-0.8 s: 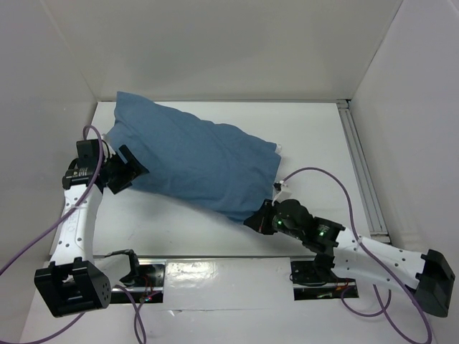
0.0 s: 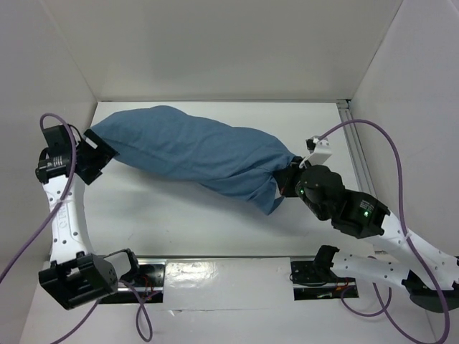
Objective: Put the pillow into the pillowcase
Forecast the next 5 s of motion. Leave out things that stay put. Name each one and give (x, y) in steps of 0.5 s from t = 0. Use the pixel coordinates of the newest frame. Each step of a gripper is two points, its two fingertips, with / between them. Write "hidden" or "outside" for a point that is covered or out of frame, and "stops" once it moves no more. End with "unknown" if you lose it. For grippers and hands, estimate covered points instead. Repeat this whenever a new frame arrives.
blue pillowcase: (197, 153) (199, 154) (199, 154) (199, 153) (199, 152) (185, 158) (186, 164) (201, 162) (212, 159) (212, 159) (207, 154)
white pillow: hidden hidden hidden hidden hidden (184, 163) (188, 169) (199, 164) (207, 159) (207, 159) (203, 154)
robot's left gripper: (101, 171)/(116, 153) (92, 164)/(102, 143) (105, 148)/(110, 132) (102, 138)/(106, 127) (107, 135)/(107, 132) (73, 105)/(73, 105) (96, 93)/(97, 92) (150, 113)/(166, 105) (241, 168)/(260, 180) (236, 175)/(249, 185) (256, 180)/(256, 180)
robot's right gripper: (276, 172)/(276, 172) (281, 174)/(281, 174) (274, 174)/(274, 174) (270, 173)/(270, 173) (268, 171)/(268, 171) (285, 137)/(285, 137) (282, 141)/(282, 141) (279, 129)/(302, 133) (306, 159)/(321, 169) (286, 189)/(297, 200) (250, 199)/(253, 201)

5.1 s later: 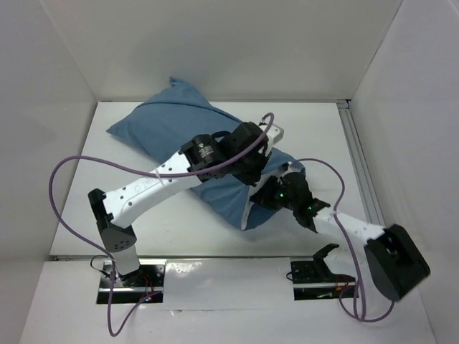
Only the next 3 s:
blue pillowcase: (206, 153) (201, 151) (195, 148) (197, 151) (203, 151) (212, 145) (212, 145)
robot's left gripper: (260, 179)/(260, 179) (291, 175)/(291, 175) (278, 156)/(294, 160) (161, 115)/(177, 107) (121, 143)/(135, 130) (145, 168)/(158, 157) (120, 125)/(140, 115)
robot's right gripper: (248, 196)/(249, 196) (240, 164)/(240, 164) (273, 161)/(281, 170) (294, 147)/(310, 158) (211, 168)/(232, 168) (257, 150)/(277, 154) (287, 124)/(314, 134)

